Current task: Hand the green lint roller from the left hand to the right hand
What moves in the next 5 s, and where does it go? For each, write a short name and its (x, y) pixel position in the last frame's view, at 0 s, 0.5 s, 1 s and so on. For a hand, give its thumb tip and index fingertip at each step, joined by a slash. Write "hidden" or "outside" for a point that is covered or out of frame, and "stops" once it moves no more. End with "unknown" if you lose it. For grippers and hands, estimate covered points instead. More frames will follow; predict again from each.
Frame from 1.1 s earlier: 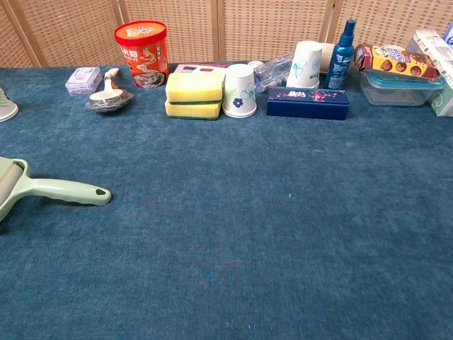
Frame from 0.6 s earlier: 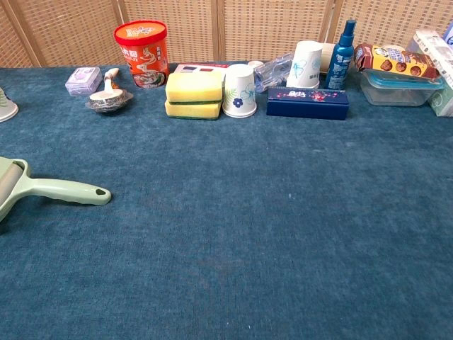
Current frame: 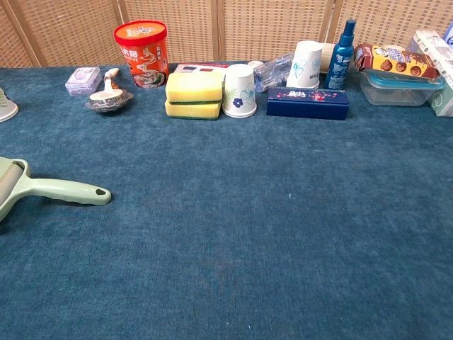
green lint roller: (21, 189) (21, 189) (22, 188) (22, 177) (34, 151) (100, 143) (202, 141) (277, 139) (306, 141) (317, 145) (325, 142)
left robot hand: outside (0, 216)/(9, 144) (0, 215)/(16, 140) (0, 207)/(17, 138) (5, 184)/(29, 114) (46, 177)/(97, 103) (145, 173)/(189, 99) (214, 170)/(252, 95) (244, 173)/(276, 97) (257, 179)/(287, 101) (266, 177)/(293, 97)
right robot hand: outside outside outside outside outside outside outside (446, 176)/(413, 80) (419, 189)/(388, 94) (396, 184)/(371, 94) (374, 187)/(351, 100)

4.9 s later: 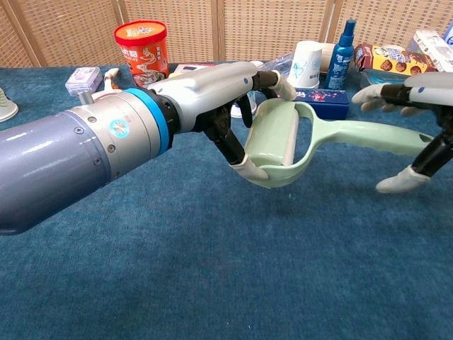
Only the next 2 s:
green lint roller: (325, 142) (326, 143) (329, 144) (331, 143) (335, 143)
left robot hand: (266, 177)/(293, 97) (264, 179)/(292, 99) (261, 179)/(290, 96) (237, 161)/(266, 70) (181, 128)/(213, 32)
right robot hand: (377, 188)/(353, 100) (369, 171)/(348, 119) (370, 146)/(355, 152) (378, 145)/(364, 155) (390, 139)/(370, 150)

